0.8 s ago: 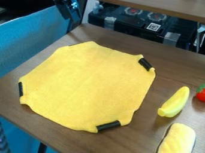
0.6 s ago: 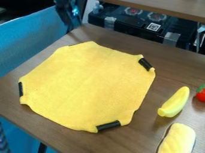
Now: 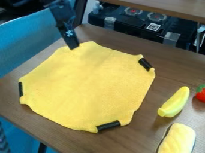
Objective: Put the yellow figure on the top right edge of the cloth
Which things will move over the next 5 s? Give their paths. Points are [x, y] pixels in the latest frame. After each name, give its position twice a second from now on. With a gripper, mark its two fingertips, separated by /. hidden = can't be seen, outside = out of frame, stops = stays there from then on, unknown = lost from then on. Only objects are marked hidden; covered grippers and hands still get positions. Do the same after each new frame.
yellow toy banana: [175, 103] [175, 103] [175, 103] [175, 102] [174, 95] [173, 88] [157, 74] [137, 57] [122, 49] [126, 59] [128, 62]
robot gripper: [74, 48]/[69, 43] [122, 69]/[113, 63] [158, 84]/[146, 75] [187, 96]/[171, 85] [183, 96]/[167, 83] [179, 95]/[163, 82] [164, 80]/[148, 72] [145, 60]/[129, 60] [130, 51]/[115, 55] [135, 61]/[117, 66] [140, 58]/[119, 59]

